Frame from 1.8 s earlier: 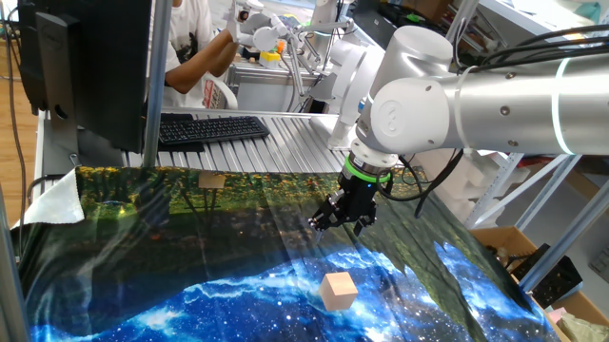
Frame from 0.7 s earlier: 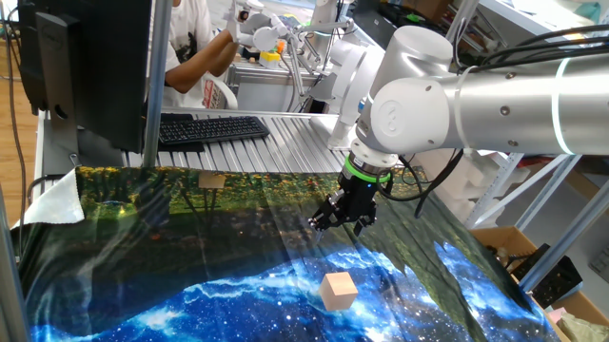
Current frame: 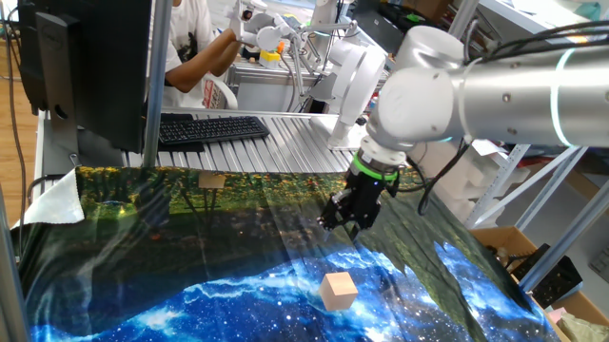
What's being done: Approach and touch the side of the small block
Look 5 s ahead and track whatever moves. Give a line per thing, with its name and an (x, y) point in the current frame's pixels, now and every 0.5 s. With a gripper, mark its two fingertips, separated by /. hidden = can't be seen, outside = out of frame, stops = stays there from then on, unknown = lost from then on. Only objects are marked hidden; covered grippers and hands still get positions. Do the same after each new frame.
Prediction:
gripper: (323, 238)/(349, 238) (332, 239)/(339, 240) (335, 239)/(336, 239) (335, 239)/(336, 239) (335, 239)/(336, 239) (335, 239)/(336, 239) (344, 241)/(344, 241) (346, 242)/(346, 242) (342, 244)/(342, 244) stops

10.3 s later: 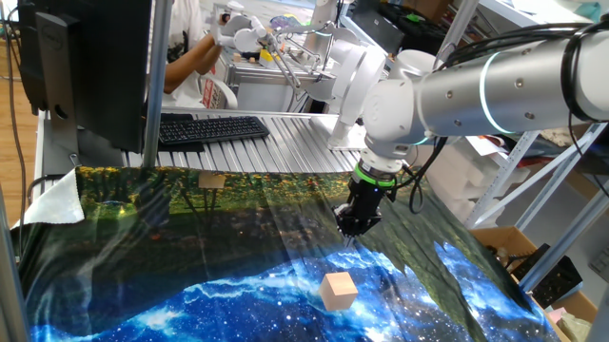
gripper: (343, 244)/(343, 244) (345, 245)/(345, 245) (352, 250)/(352, 250) (356, 258)/(356, 258) (361, 267)/(361, 267) (364, 272)/(364, 272) (363, 276)/(363, 276) (361, 279)/(361, 279) (357, 281)/(357, 281) (355, 283)/(355, 283) (354, 286)/(354, 286)

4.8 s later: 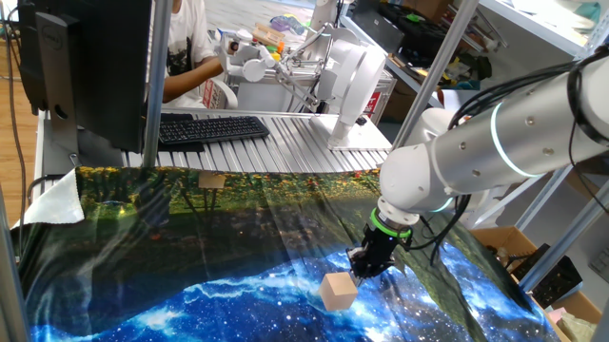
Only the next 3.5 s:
gripper: (355, 284)/(355, 284) (353, 287)/(353, 287) (351, 289)/(351, 289) (350, 290)/(350, 290) (356, 283)/(356, 283) (359, 279)/(359, 279) (367, 265)/(367, 265) (371, 260)/(371, 260)

